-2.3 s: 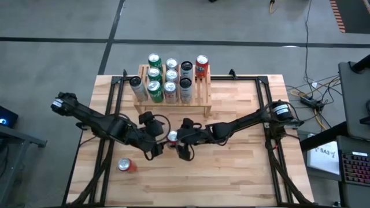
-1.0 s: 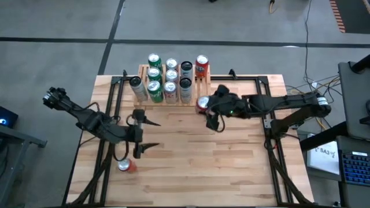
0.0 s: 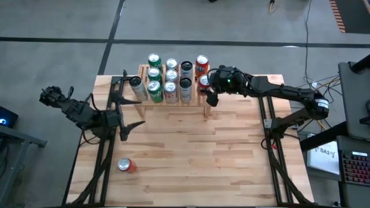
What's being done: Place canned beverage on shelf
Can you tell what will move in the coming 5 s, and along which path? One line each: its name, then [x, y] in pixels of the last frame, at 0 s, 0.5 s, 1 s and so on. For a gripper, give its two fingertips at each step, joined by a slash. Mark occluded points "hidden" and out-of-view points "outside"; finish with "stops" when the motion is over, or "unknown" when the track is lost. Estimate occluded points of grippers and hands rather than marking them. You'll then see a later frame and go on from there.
robot's left gripper: [142, 103]/[145, 120] [137, 99]/[143, 116] stops
robot's right gripper: [201, 90]/[205, 80] [200, 86]/[205, 77] [199, 85]/[204, 77] [199, 85]/[204, 76] [199, 85]/[204, 76] [199, 85]/[205, 76] [199, 85]/[205, 76] [199, 85]/[205, 76] [199, 86]/[205, 76] [199, 86]/[205, 76] [197, 83]/[205, 72]

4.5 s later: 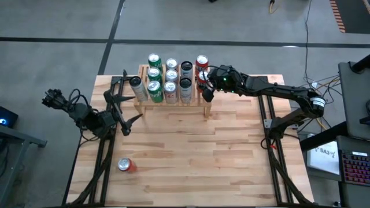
robot's left gripper: [136, 98]/[143, 114] [136, 98]/[143, 114] [136, 98]/[143, 114] [136, 98]/[143, 114] [136, 98]/[143, 114] [136, 98]/[143, 114] [136, 98]/[143, 114] [136, 98]/[143, 114] [136, 98]/[143, 114] [137, 99]/[144, 115] [149, 107]/[152, 124]
robot's right gripper: [199, 86]/[205, 76] [197, 83]/[205, 72] [197, 74]/[205, 63] [202, 91]/[205, 86] [210, 84]/[210, 84] [208, 82]/[208, 82] [204, 88]/[204, 88] [204, 84]/[204, 84] [202, 83]/[202, 83] [202, 88]/[202, 88] [197, 110]/[197, 110]

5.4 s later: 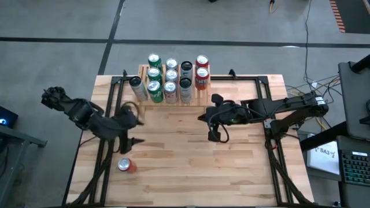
red soda can: [127, 165] hidden [127, 165] [127, 165] [127, 165] [127, 165] [127, 165] [128, 165] [133, 167] [145, 165] [158, 155]
robot's left gripper: [146, 124]/[146, 139] [132, 151]/[134, 165] [126, 156]/[127, 171] [122, 153]/[124, 171] [123, 152]/[123, 169] [122, 155]/[124, 172] [124, 155]/[125, 172] [125, 156]/[126, 171] [126, 158]/[127, 170] [145, 155]/[145, 169] [163, 139]/[162, 152]
robot's right gripper: [198, 118]/[198, 118] [201, 126]/[201, 126] [201, 131]/[201, 131] [201, 131]/[201, 131] [201, 131]/[201, 131] [201, 131]/[201, 131] [201, 131]/[201, 131] [201, 132]/[201, 132] [201, 132]/[201, 132] [203, 138]/[203, 138] [195, 144]/[195, 144]

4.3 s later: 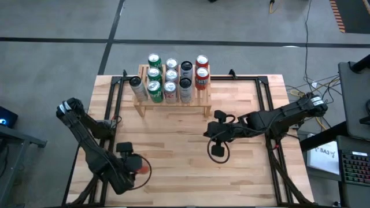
red soda can: [139, 169] [153, 159] [167, 149] [172, 147] [175, 145] [176, 145] [175, 145] [179, 140] [185, 131] [191, 122] [193, 119]
robot's left gripper: [135, 159]/[136, 172] [158, 145]/[157, 159] [165, 138]/[165, 151] [168, 139]/[168, 152] [171, 139]/[172, 152] [175, 137]/[175, 150] [175, 136]/[177, 152] [176, 134]/[175, 149] [170, 127]/[170, 142] [164, 123]/[165, 138] [166, 123]/[166, 138]
robot's right gripper: [203, 135]/[204, 135] [198, 142]/[198, 142] [191, 148]/[192, 142] [182, 156]/[182, 140] [178, 154]/[178, 138] [178, 154]/[178, 139] [178, 152]/[178, 140] [187, 149]/[187, 137] [192, 141]/[192, 129] [193, 131]/[193, 118] [192, 126]/[191, 113]

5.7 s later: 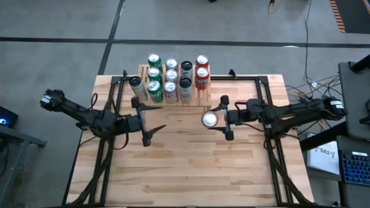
red soda can: [210, 120] [213, 113] [209, 103] [205, 98] [204, 97] stops
robot's right gripper: [207, 126]/[205, 113] [208, 120]/[208, 107] [204, 112]/[206, 99] [201, 105]/[204, 94] [199, 104]/[203, 94] stops

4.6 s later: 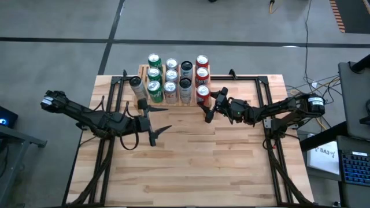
robot's right gripper: [197, 102]/[204, 92] [197, 102]/[204, 92] [198, 101]/[204, 91] [197, 102]/[204, 91] [197, 101]/[204, 90] [197, 100]/[204, 89] [198, 99]/[205, 88] [198, 98]/[206, 87] stops

